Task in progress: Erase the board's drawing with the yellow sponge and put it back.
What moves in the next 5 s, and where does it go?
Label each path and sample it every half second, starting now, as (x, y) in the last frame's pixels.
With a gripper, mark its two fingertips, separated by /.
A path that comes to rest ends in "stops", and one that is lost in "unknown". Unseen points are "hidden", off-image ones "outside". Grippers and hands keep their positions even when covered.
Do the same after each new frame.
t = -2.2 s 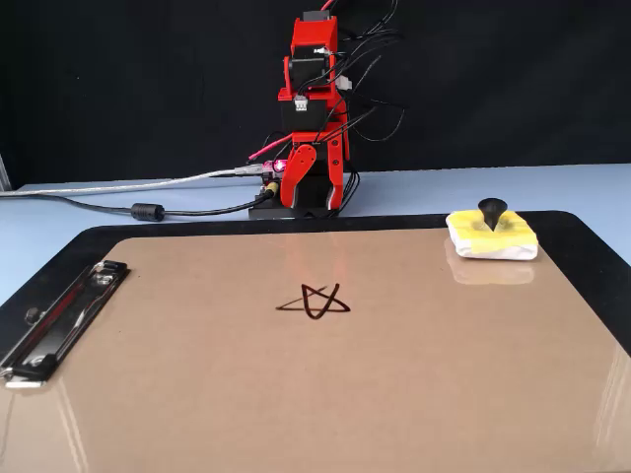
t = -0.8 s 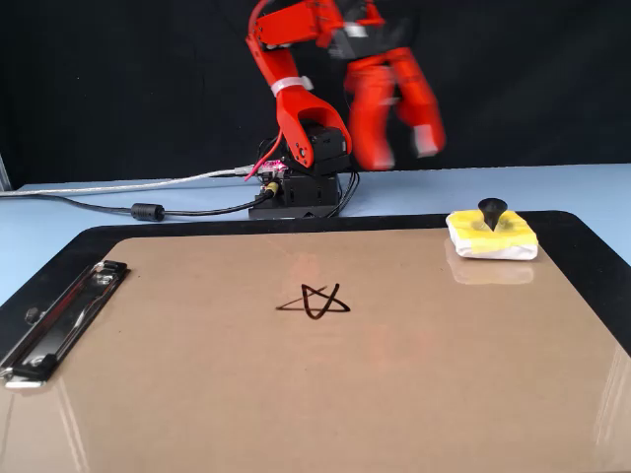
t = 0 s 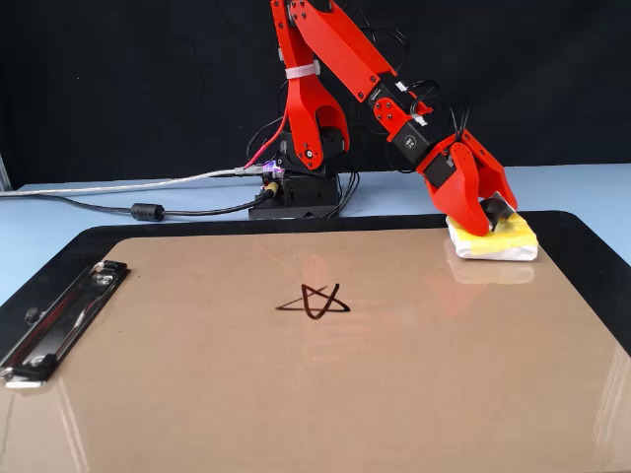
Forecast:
yellow sponge with black knob: (492, 235) (490, 230) (475, 210) (334, 231) (330, 259) (311, 261) (298, 294) (289, 305) (288, 288) (287, 272) (276, 281)
red robot gripper: (485, 234)/(513, 210) (488, 230)/(509, 213) (470, 210)/(493, 196) (318, 226)/(353, 224) (314, 254)/(348, 253) (292, 254)/(324, 256) (275, 287)/(312, 289) (266, 298)/(303, 300) (267, 282)/(300, 284) (267, 266)/(298, 268) (253, 274)/(284, 277)

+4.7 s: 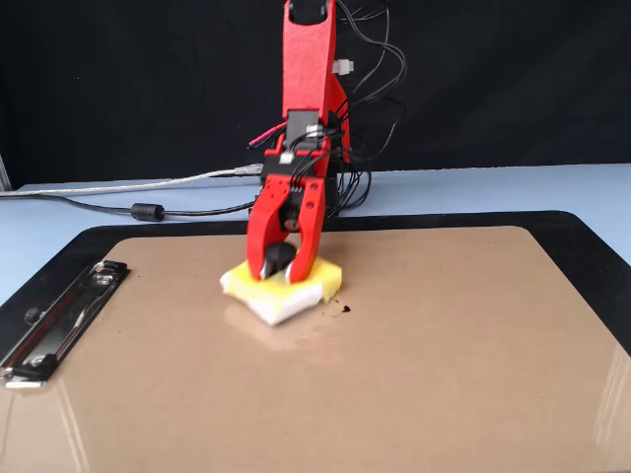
yellow sponge with black knob: (281, 286) (272, 285) (272, 306) (305, 285) (332, 273) (337, 300) (338, 308) (355, 320) (350, 285) (354, 259) (403, 212)
red robot gripper: (259, 279)/(292, 282) (250, 278)/(281, 281) (250, 298)/(284, 301) (287, 279)/(320, 281) (317, 269)/(349, 269) (320, 293)/(355, 292) (321, 301)/(358, 301) (338, 313)/(377, 313) (336, 281)/(370, 280) (340, 257)/(374, 255) (393, 214)/(423, 204)

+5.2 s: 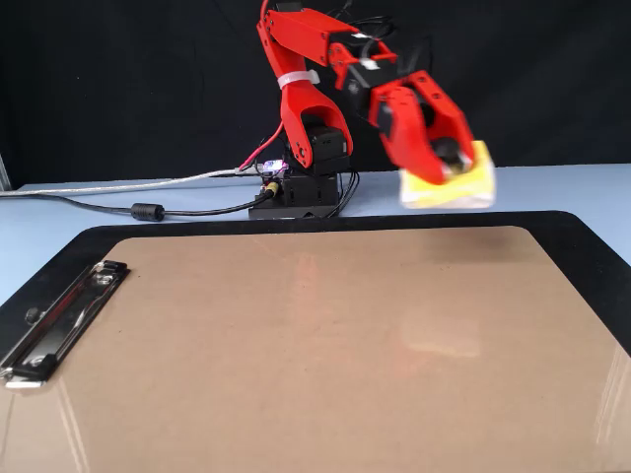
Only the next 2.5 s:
yellow sponge with black knob: (448, 178) (489, 210) (491, 229) (486, 242) stops
red robot gripper: (442, 182)/(468, 167) (487, 213)/(509, 195) (490, 224)/(515, 204) (470, 195)/(505, 171) (406, 167)/(445, 149) (292, 210)/(336, 209)

